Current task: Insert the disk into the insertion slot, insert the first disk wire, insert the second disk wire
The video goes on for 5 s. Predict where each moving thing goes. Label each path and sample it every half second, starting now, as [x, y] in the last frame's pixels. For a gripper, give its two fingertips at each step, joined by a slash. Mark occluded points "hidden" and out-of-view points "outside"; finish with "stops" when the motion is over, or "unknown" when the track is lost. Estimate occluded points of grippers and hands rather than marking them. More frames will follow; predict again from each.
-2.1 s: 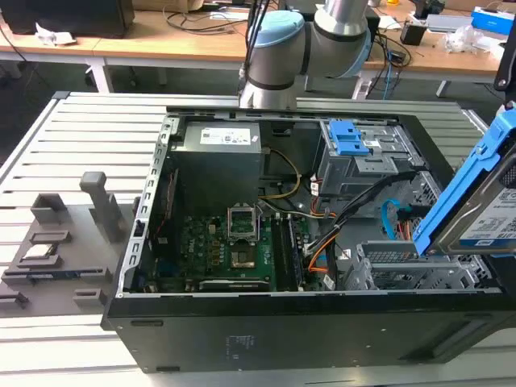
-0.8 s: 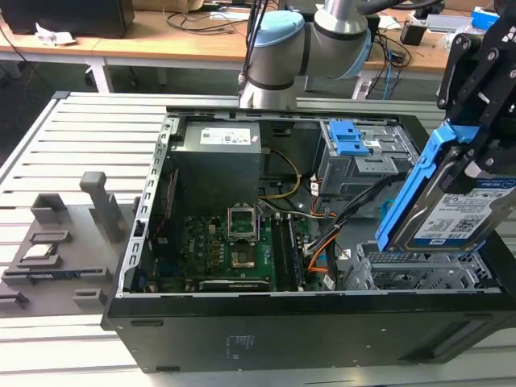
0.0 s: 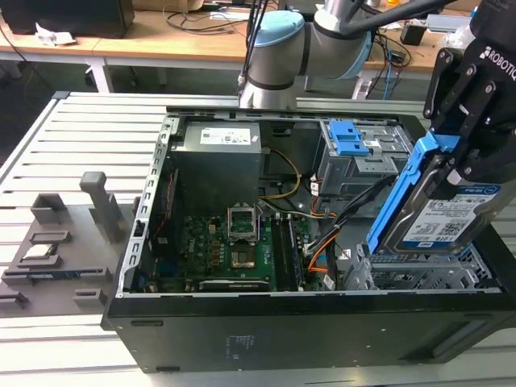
hard disk in blue caddy: [438, 200] [437, 201] [437, 202] [437, 202] [436, 204] [433, 208] [427, 217] [421, 225] [417, 231] [414, 235] [407, 248]
gripper: [346, 193]/[352, 214] [346, 195]/[352, 216] [346, 196]/[352, 217] [346, 196]/[352, 217] [346, 197]/[352, 218] [344, 199]/[350, 220] [341, 208]/[347, 229] [338, 217]/[344, 238] [336, 225]/[340, 246] [334, 231]/[338, 251] [333, 231]/[338, 252]

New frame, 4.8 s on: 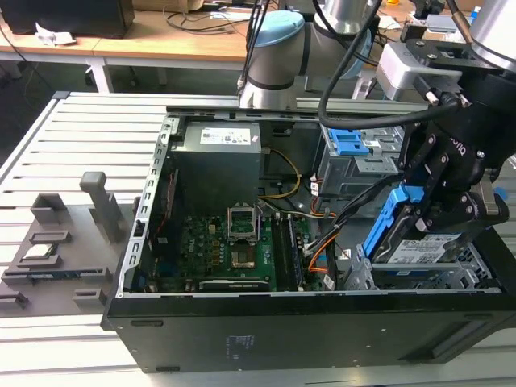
hard disk in blue caddy: [413, 238] [398, 264] [393, 275] stops
gripper: [333, 231]/[338, 252] [333, 231]/[338, 252] [334, 234]/[337, 249] [336, 241]/[336, 242] [336, 241]/[336, 242] [343, 242]/[343, 243] [359, 239]/[359, 239] [369, 225]/[369, 225] [366, 221]/[366, 221] stops

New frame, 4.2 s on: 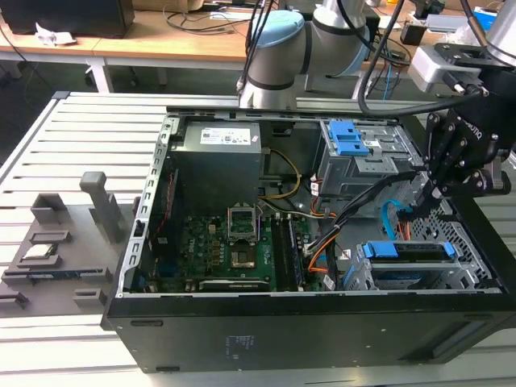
red and orange power cable with black plug: [411, 221] [411, 221] [411, 221] [411, 221] [411, 221] [411, 221] [413, 227] [415, 231] stops
gripper: [365, 219]/[365, 219] [364, 220]/[364, 220] [362, 216]/[365, 224] [360, 217]/[364, 230] [361, 223]/[365, 235] [362, 227]/[363, 231] [364, 235]/[366, 239] [368, 248]/[370, 252] [369, 250]/[370, 255] stops

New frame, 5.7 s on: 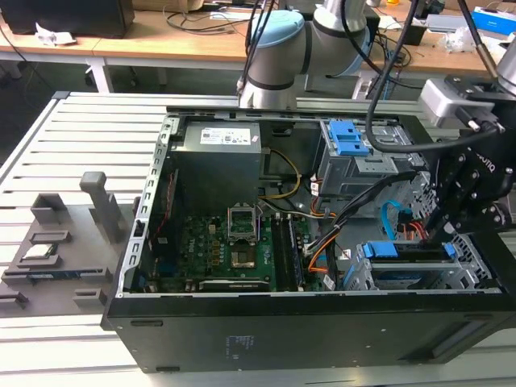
gripper: [370, 246]/[373, 256] [373, 236]/[375, 240] [377, 227]/[377, 228] [378, 225]/[379, 225] [378, 224]/[379, 225] [378, 224]/[379, 225] [378, 223]/[379, 227] [370, 218]/[374, 228] [352, 220]/[355, 230] [336, 225]/[338, 234] [335, 228]/[337, 237]

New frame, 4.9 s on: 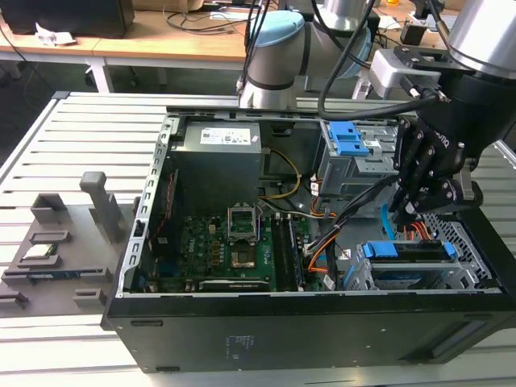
blue SATA data cable: [391, 216] [391, 218] [392, 219] [392, 221] [393, 223] [398, 223] stops
gripper: [335, 227]/[337, 237] [335, 228]/[337, 237] [335, 230]/[336, 234] [337, 240]/[339, 245] [339, 246]/[340, 250] [347, 251]/[348, 255] [349, 252]/[350, 256] [349, 252]/[350, 256] [348, 253]/[350, 257] [348, 254]/[349, 259] [349, 247]/[352, 257]

